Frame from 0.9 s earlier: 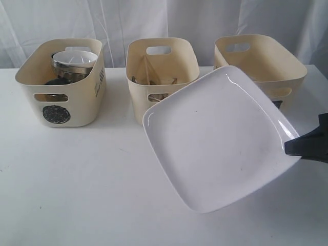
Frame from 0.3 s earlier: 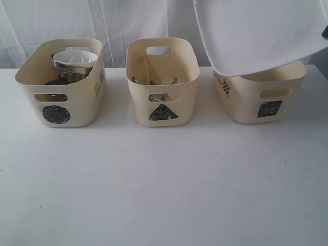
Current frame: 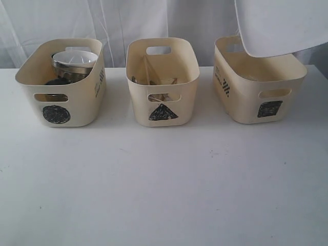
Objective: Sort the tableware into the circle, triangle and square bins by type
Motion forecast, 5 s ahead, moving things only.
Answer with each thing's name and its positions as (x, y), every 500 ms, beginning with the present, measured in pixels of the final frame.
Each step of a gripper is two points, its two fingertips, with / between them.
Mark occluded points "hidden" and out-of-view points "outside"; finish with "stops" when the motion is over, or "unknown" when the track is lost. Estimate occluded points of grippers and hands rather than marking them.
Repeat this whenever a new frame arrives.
white square plate: (288, 6) (288, 20) (271, 47) (270, 53) (269, 59) (268, 66) stops
robot's right gripper: outside outside (314, 31)/(317, 32) (309, 40)/(312, 40) (292, 36)/(304, 39) outside/(315, 0) outside outside outside outside outside

